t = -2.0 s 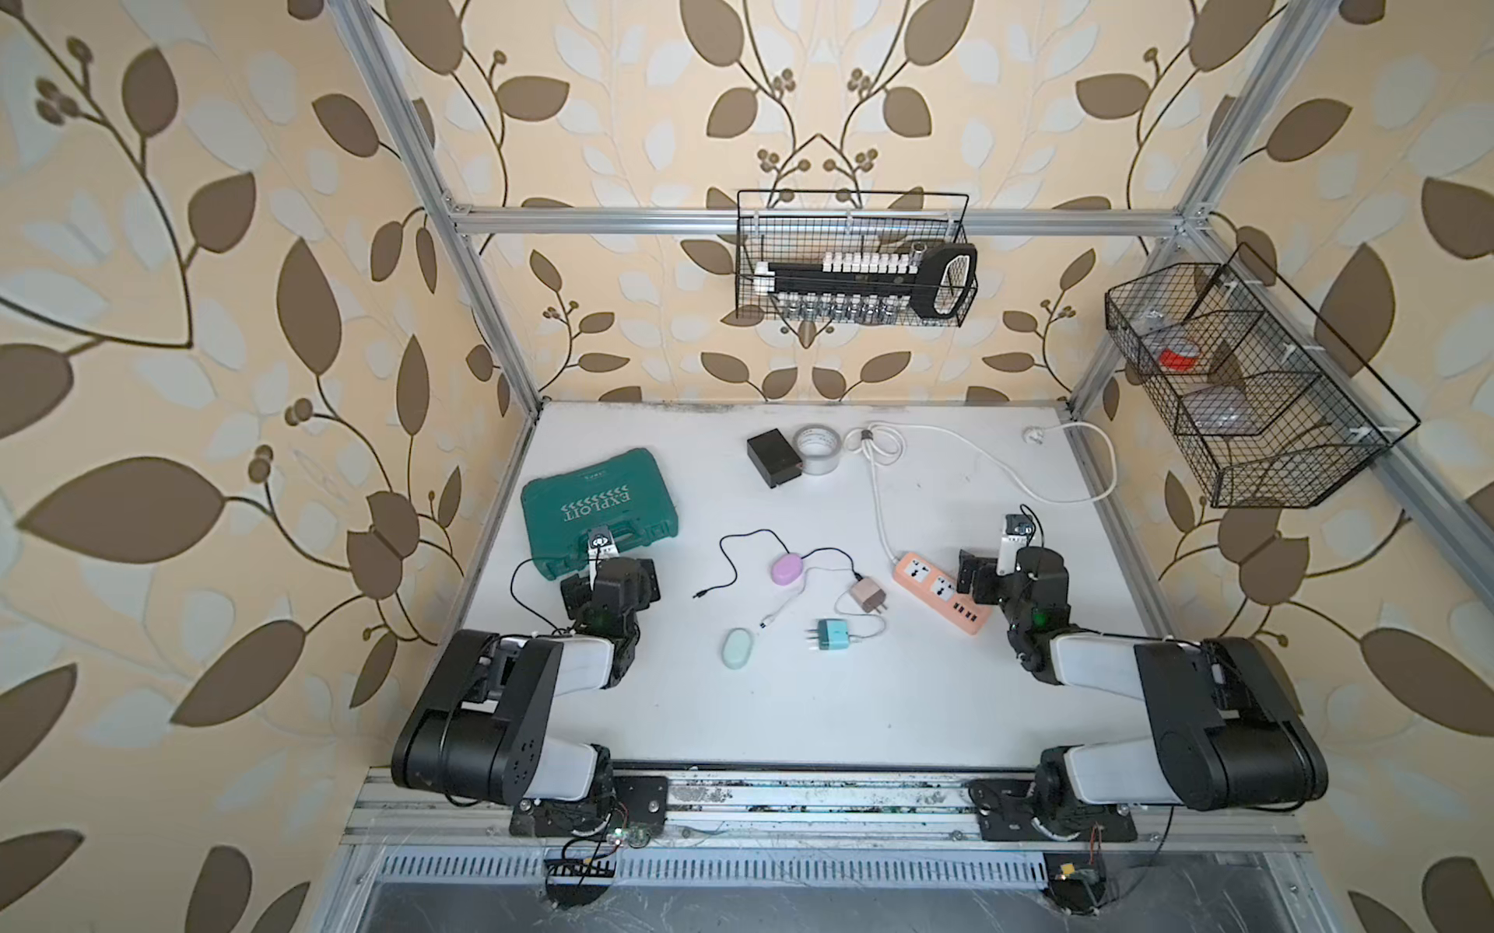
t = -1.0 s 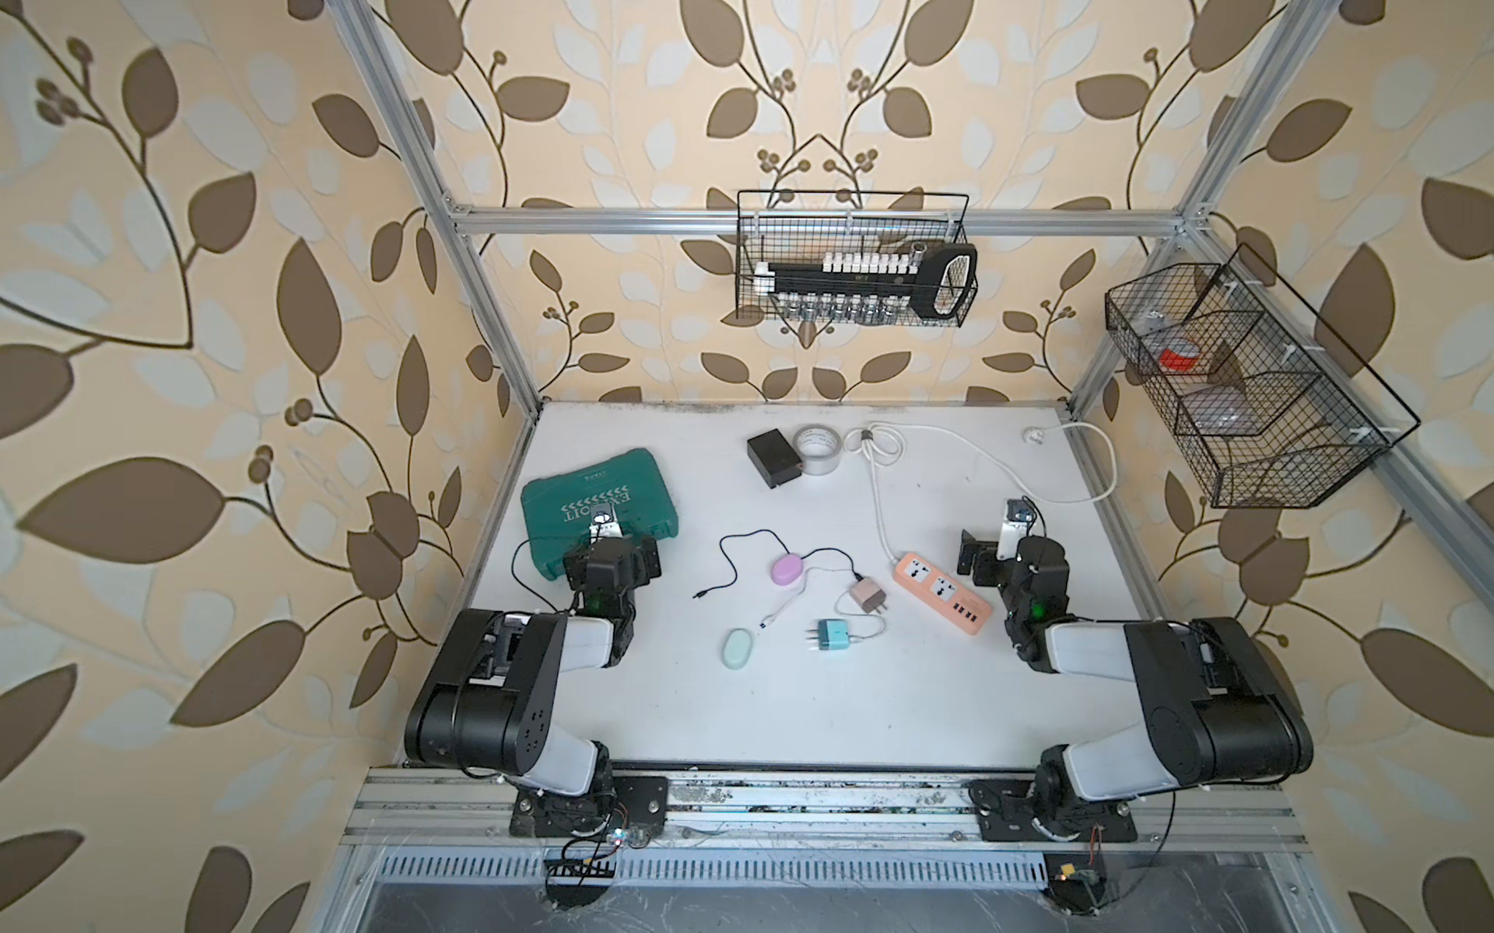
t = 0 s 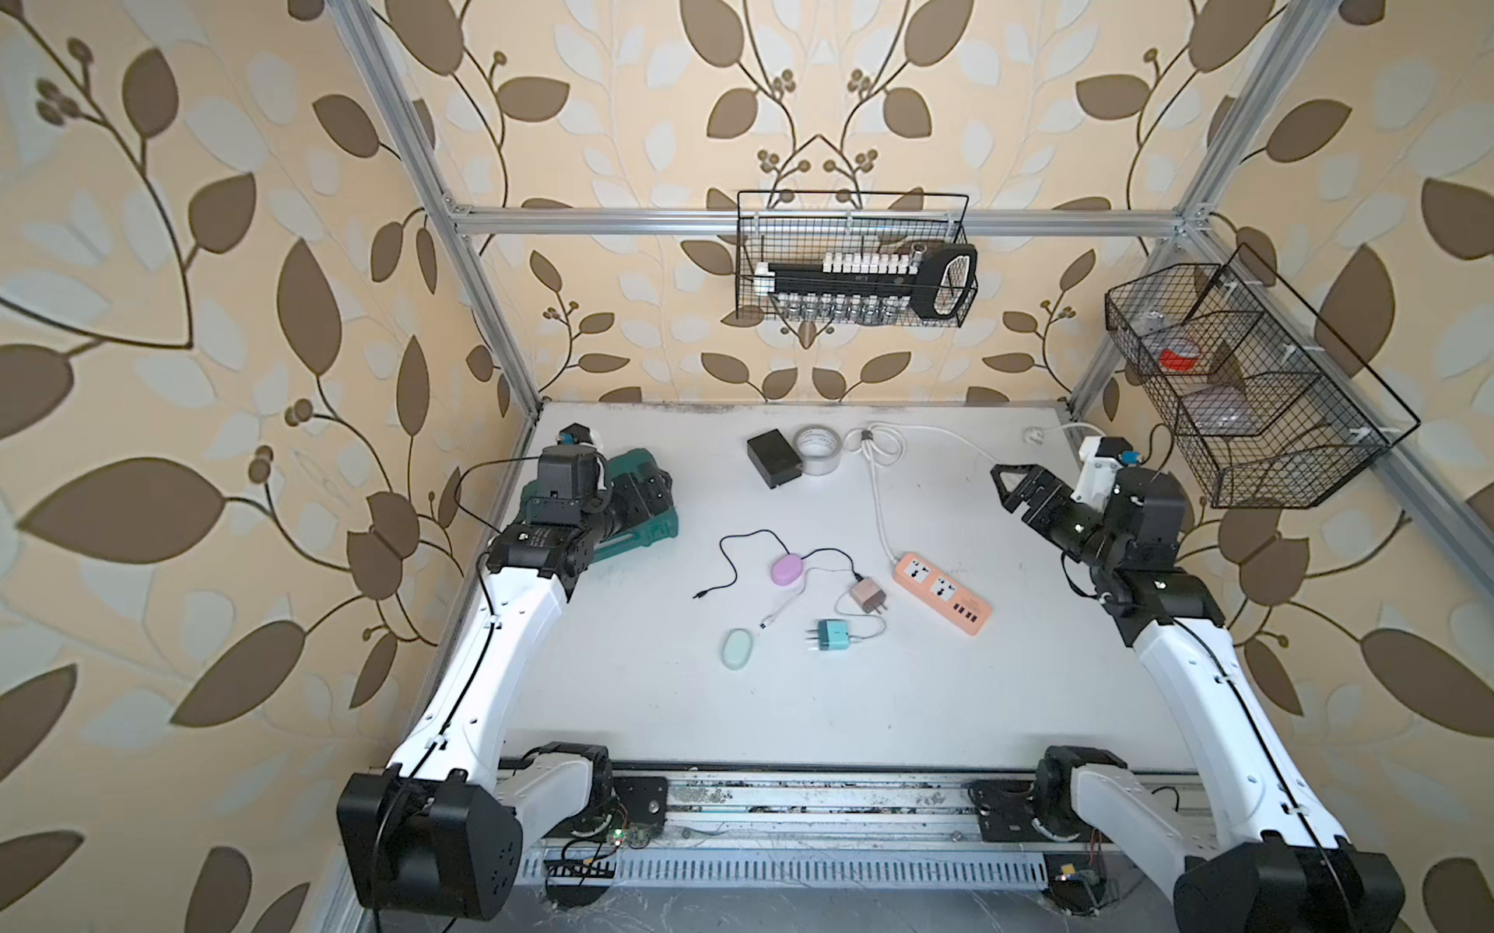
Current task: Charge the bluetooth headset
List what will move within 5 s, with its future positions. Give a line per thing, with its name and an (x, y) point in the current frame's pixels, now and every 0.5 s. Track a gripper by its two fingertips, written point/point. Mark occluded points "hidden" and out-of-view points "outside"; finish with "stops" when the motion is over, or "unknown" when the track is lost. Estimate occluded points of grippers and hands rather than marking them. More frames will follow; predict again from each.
robot's left gripper: (617, 504)/(669, 479) (665, 552)/(704, 534) (706, 586)/(743, 573) (705, 600)/(742, 588) (771, 618)/(816, 625) (816, 608)/(860, 626) (826, 630)/(865, 654) (822, 640)/(853, 665) (817, 649)/(836, 665) (815, 638)/(848, 666) (825, 636)/(855, 663)
robot's right gripper: (994, 470)/(1031, 498) (953, 524)/(986, 543) (897, 601)/(935, 612) (851, 639)/(892, 642) (902, 612)/(943, 627) (926, 615)/(965, 635) stops

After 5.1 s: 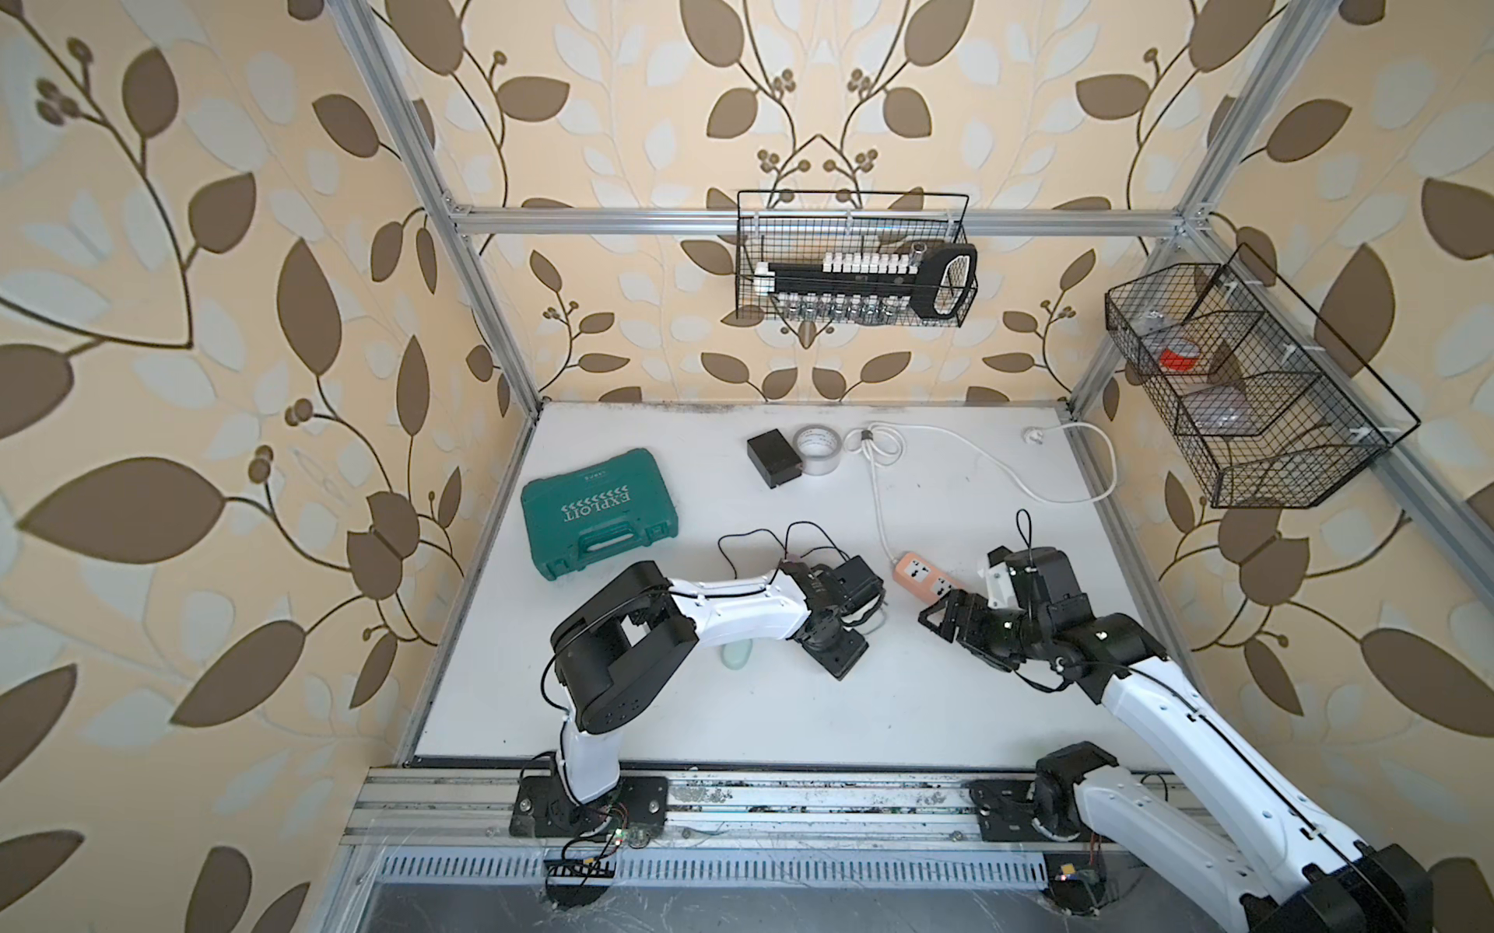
teal charger plug: hidden hidden hidden hidden (843, 606) (847, 613) (846, 613) (852, 600) (864, 578) (872, 514) hidden
white charging cable: (831, 597) (831, 597) (832, 595) (835, 589) (840, 581) (845, 583) (845, 583) (847, 586) (851, 591) (860, 538) (884, 512)
robot's left gripper: (823, 640)/(851, 665) (827, 644)/(848, 663) (829, 643)/(848, 660) (821, 607)/(842, 624) (823, 608)/(844, 628) (827, 609)/(849, 630) (826, 609)/(847, 630) (818, 597)/(855, 633) (783, 587)/(826, 620) (781, 596)/(824, 626) (779, 607)/(821, 635)
robot's right gripper: (921, 618)/(957, 639) (921, 618)/(957, 638) (920, 619)/(956, 640) (905, 616)/(932, 632) (868, 601)/(891, 614) (845, 603)/(864, 614) (841, 603)/(850, 608) (843, 604)/(852, 608) (860, 582)/(871, 585) (865, 510)/(877, 510) (909, 504)/(924, 501)

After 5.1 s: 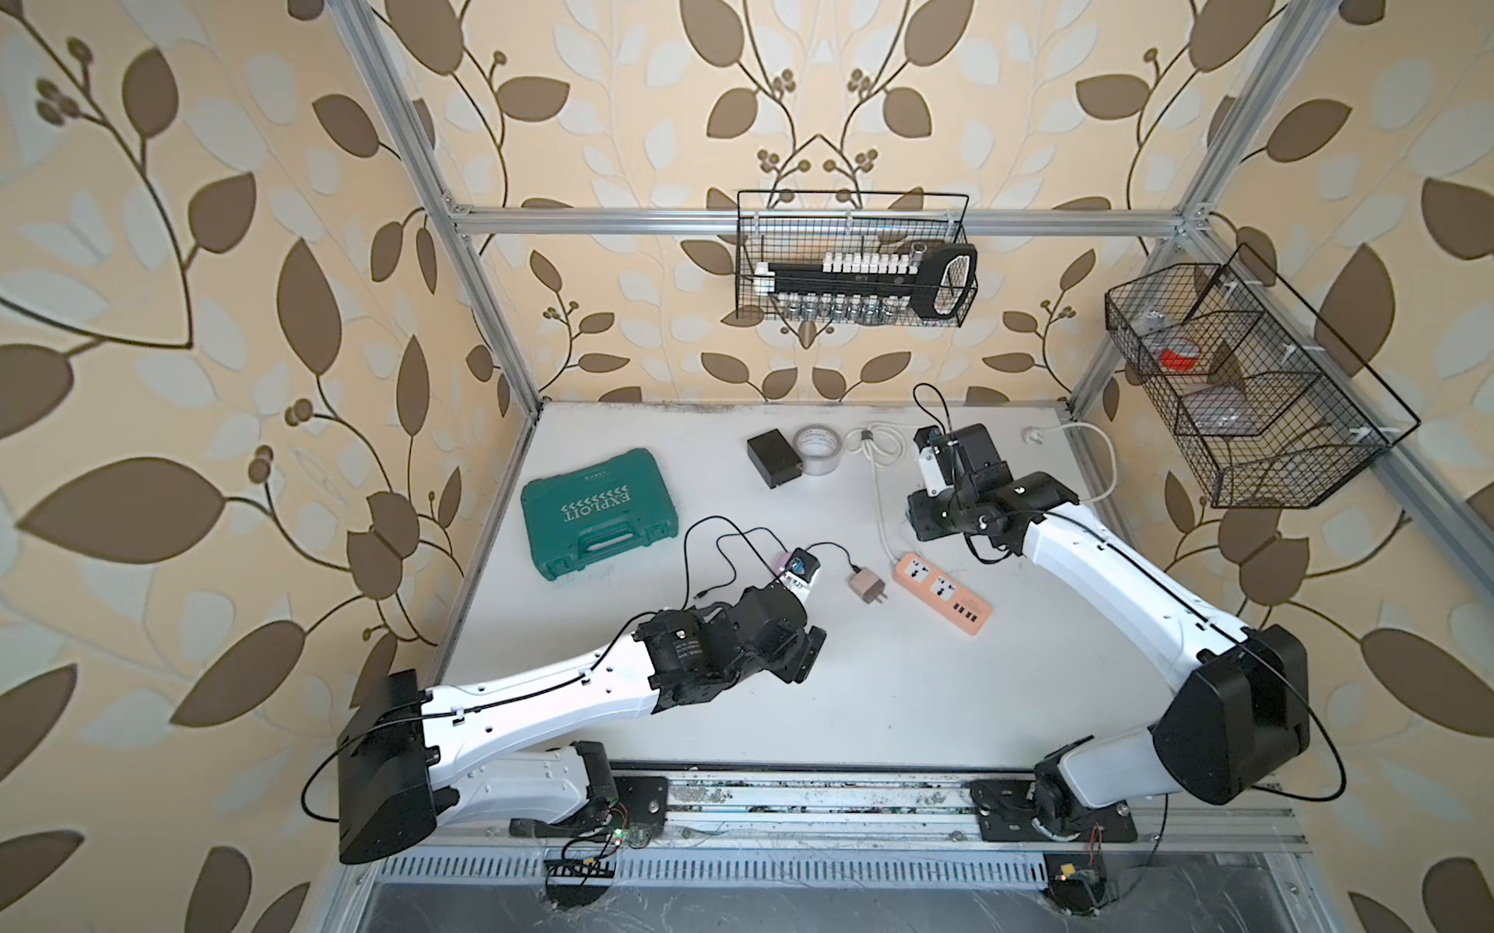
robot's right gripper: (915, 512)/(929, 509) (928, 545)/(941, 539) (922, 544)/(933, 538) (924, 557)/(934, 549) (924, 557)/(933, 549) (923, 560)/(932, 551) (923, 565)/(930, 556) (916, 563)/(924, 554) (918, 564)/(927, 555) (926, 564)/(944, 549) (938, 542)/(959, 526)

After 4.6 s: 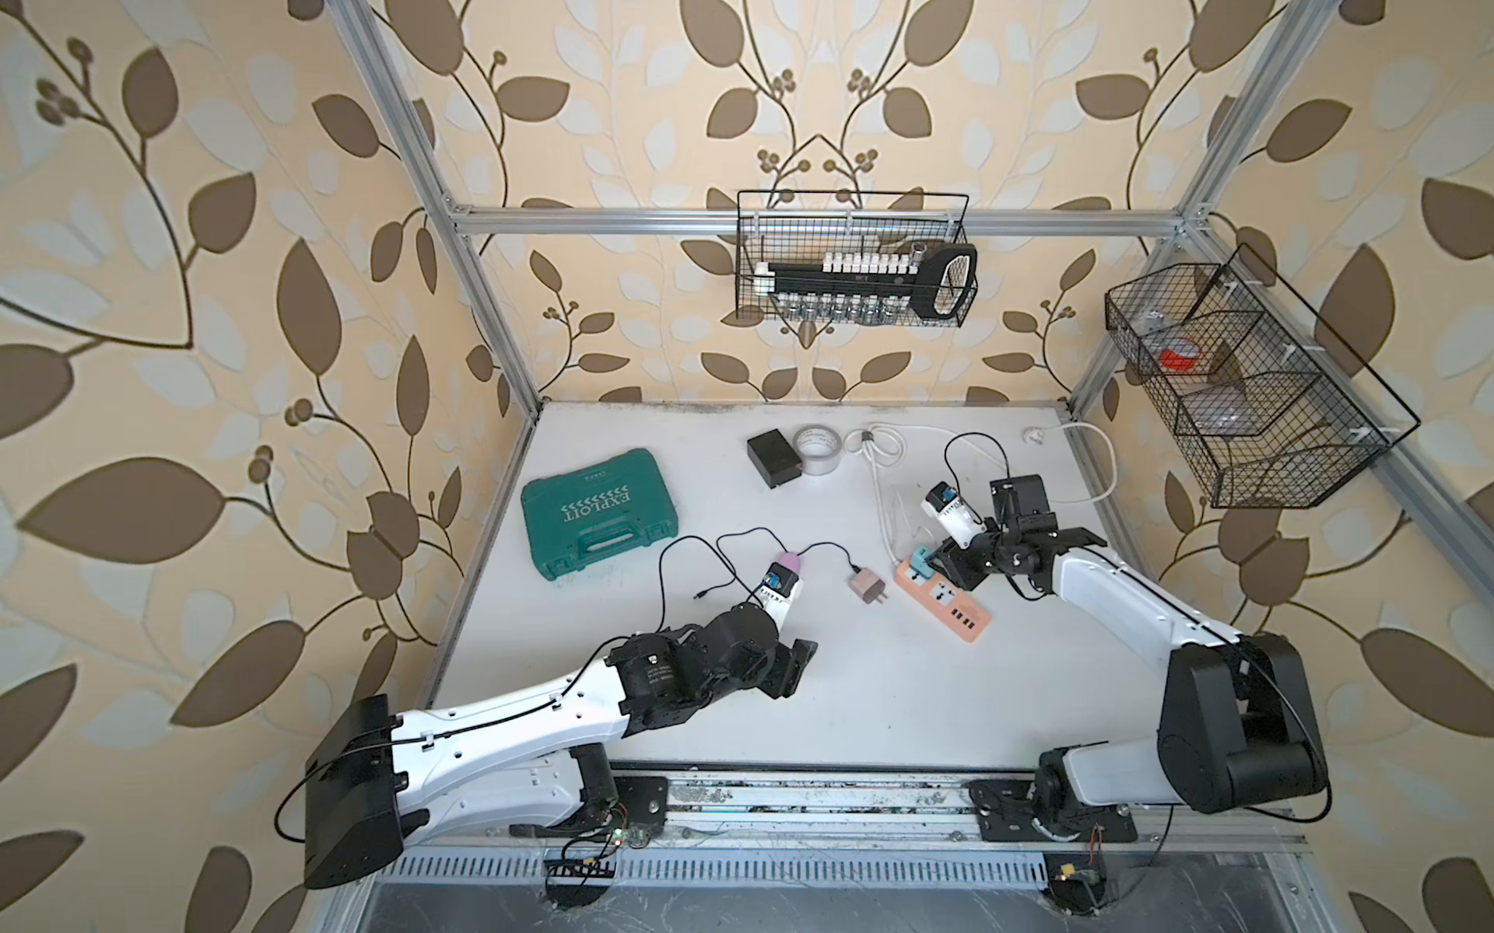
robot's left gripper: (775, 623)/(814, 648) (774, 625)/(814, 650) (773, 609)/(818, 634) (754, 600)/(800, 617) (753, 600)/(799, 616) (753, 599)/(799, 616) (769, 582)/(816, 596) (810, 554)/(854, 564) (832, 549)/(865, 558) (850, 548)/(852, 548) (846, 559)/(847, 560)
robot's right gripper: (928, 562)/(945, 546) (930, 537)/(951, 520) (906, 485)/(934, 476) (887, 490)/(913, 484) (889, 496)/(903, 492) (895, 501)/(898, 500) (900, 482)/(903, 481) (886, 493)/(888, 492) (880, 496)/(882, 495) (891, 492)/(894, 491) (924, 502)/(943, 499)

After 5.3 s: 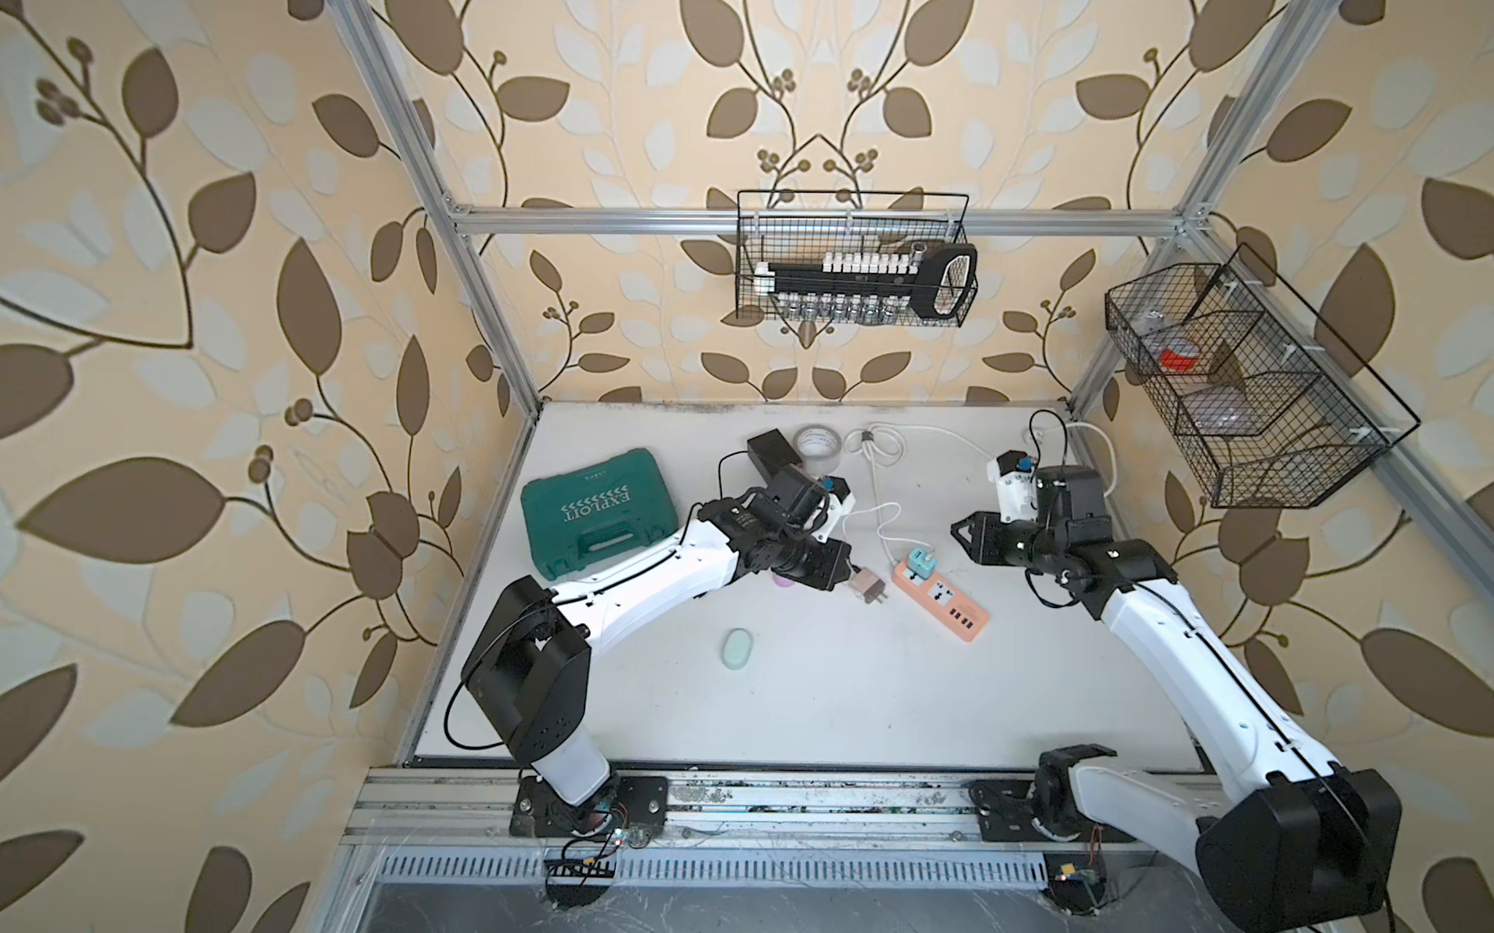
white charging cable: (878, 522) (880, 532) (876, 553) (873, 571) (873, 579) (873, 585) (867, 580) (860, 565) (866, 543) stops
robot's left gripper: (847, 575)/(848, 575) (860, 587)/(861, 588) (856, 614)/(857, 614) (853, 623)/(854, 623) (853, 623)/(854, 623) (853, 620)/(855, 621) (815, 591)/(849, 601) (763, 564)/(798, 574) (773, 582)/(794, 584) (816, 581)/(827, 585) (834, 572)/(841, 575)
robot's right gripper: (953, 529)/(970, 531) (942, 577)/(956, 578) (878, 647)/(891, 636) (854, 657)/(865, 646) (849, 651)/(851, 649) (847, 647)/(850, 645) (841, 628)/(842, 628) (831, 604)/(832, 603) (835, 570)/(836, 570) (841, 564)/(842, 563) (845, 563)/(845, 563)

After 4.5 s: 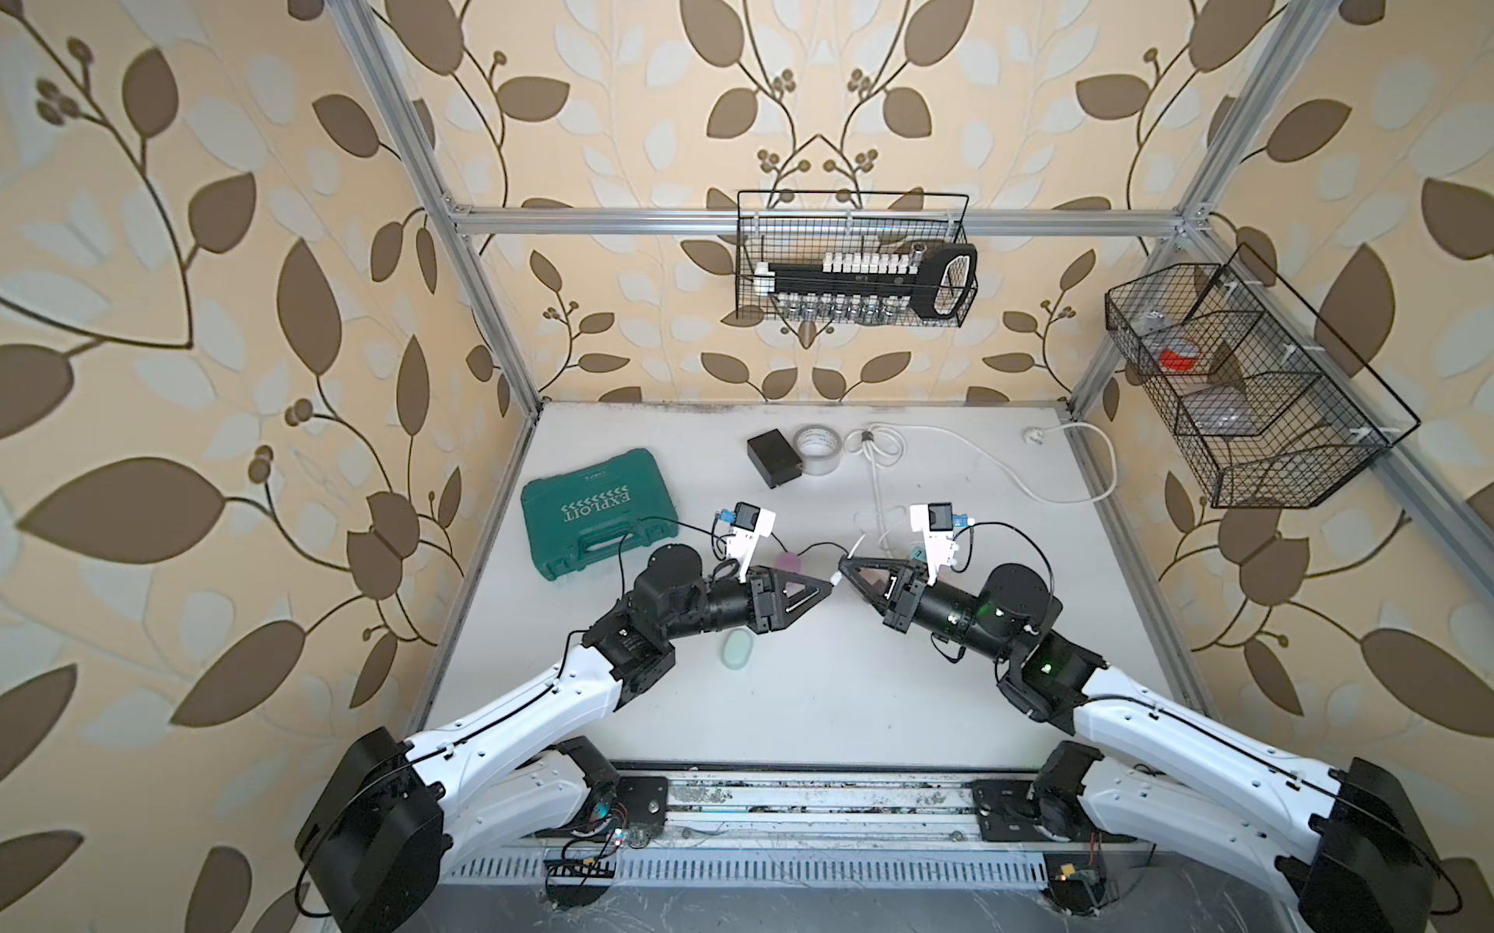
white charging cable: (871, 539) (875, 536) (880, 534) (874, 536) (867, 538) (861, 563) (857, 586) stops
robot's left gripper: (816, 581)/(827, 585) (834, 572)/(841, 575) (846, 583)/(849, 585) (847, 581)/(848, 582) (823, 582)/(824, 583) (811, 626)/(812, 626) (810, 646)/(811, 647) stops
robot's right gripper: (841, 564)/(842, 563) (845, 563)/(845, 563) (850, 561)/(850, 561) (852, 563)/(854, 562) (877, 602)/(889, 594) (855, 608)/(872, 589) (828, 635)/(839, 616) (819, 642)/(824, 627) (817, 648)/(821, 632) stops

